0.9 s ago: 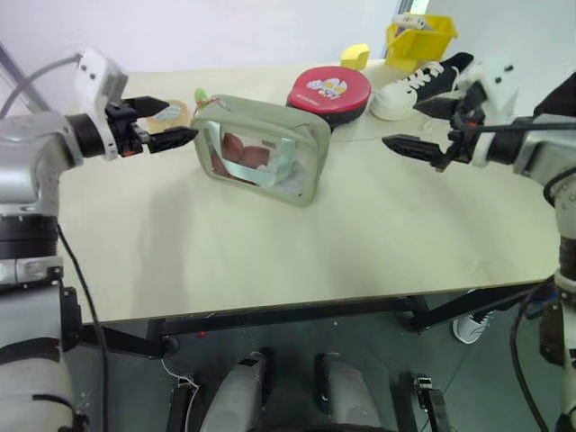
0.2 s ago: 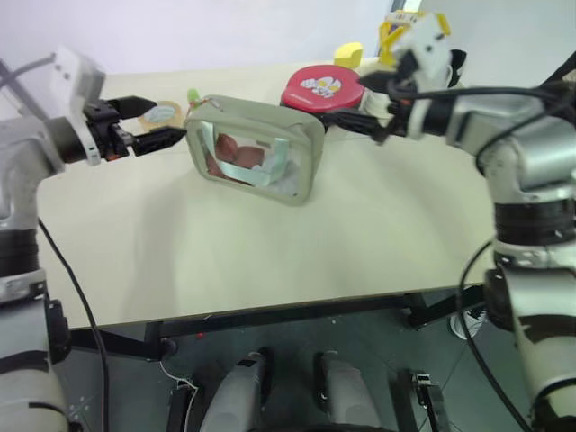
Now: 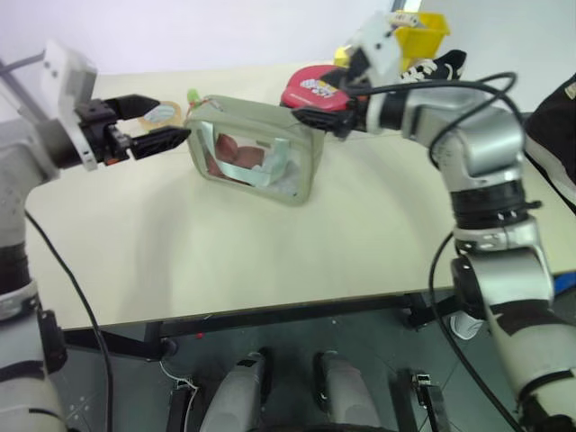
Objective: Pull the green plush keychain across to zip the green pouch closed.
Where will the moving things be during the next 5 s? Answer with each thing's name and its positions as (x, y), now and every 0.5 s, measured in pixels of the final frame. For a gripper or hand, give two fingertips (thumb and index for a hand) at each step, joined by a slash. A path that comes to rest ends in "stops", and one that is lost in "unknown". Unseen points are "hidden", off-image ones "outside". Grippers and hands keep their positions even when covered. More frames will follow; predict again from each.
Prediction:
green pouch with clear window: (255, 149) (256, 148) (272, 147) (294, 160) (301, 163) (301, 163) (281, 181) (277, 203) stops
green plush keychain: (194, 99) (195, 101) (202, 111) (223, 128) (230, 131) (231, 131) (203, 151) (192, 181) (190, 188) stops
left gripper: (161, 103)/(192, 131) (163, 126)/(194, 156) (163, 126)/(195, 155) (170, 129)/(200, 158) (170, 132)/(200, 160) (170, 137)/(200, 165) (148, 129)/(180, 157) (146, 125)/(178, 154) (142, 145)/(171, 172) (157, 155)/(181, 182) (176, 170)/(186, 186)
right gripper: (319, 77)/(291, 112) (292, 135)/(274, 154) (310, 130)/(299, 143) (328, 140)/(322, 167) (293, 119)/(290, 150) (294, 132)/(289, 147) (280, 142)/(275, 154) (270, 159)/(270, 184) (324, 159)/(322, 205) (334, 181)/(328, 199) (331, 186)/(325, 197)
human hand: outside (556, 78)/(559, 85) (516, 115)/(510, 120) (491, 100)/(486, 102) outside outside outside outside outside outside outside

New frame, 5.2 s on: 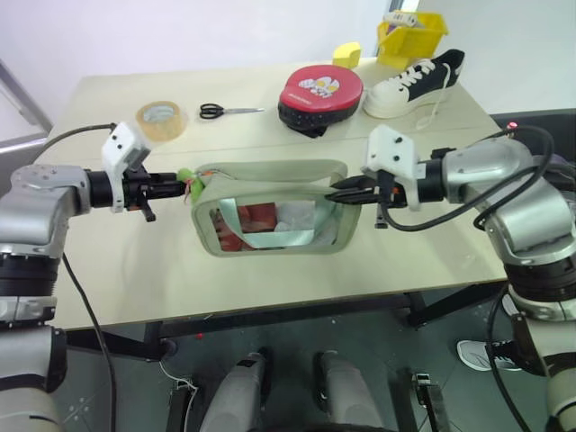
green plush keychain: (190, 185) (206, 166) (235, 160) (245, 159) (245, 158) (245, 161) (248, 162) (251, 161) (260, 156) (342, 159) (380, 180)
left gripper: (183, 177)/(187, 187) (200, 157)/(201, 163) (214, 138)/(221, 159) (199, 143)/(213, 183) (197, 177)/(208, 206) (200, 181)/(209, 191) (204, 184)/(213, 194) (206, 185)/(215, 195) (207, 185)/(216, 196) (211, 188)/(219, 198) (204, 178)/(215, 196)
right gripper: (330, 185)/(324, 196) (325, 184)/(319, 195) (321, 183)/(315, 194) (320, 181)/(314, 192) (318, 179)/(312, 189) (319, 158)/(314, 180) (289, 129)/(286, 166) (244, 144)/(239, 174) (264, 157)/(258, 175) (348, 160)/(342, 170) (395, 156)/(385, 173)

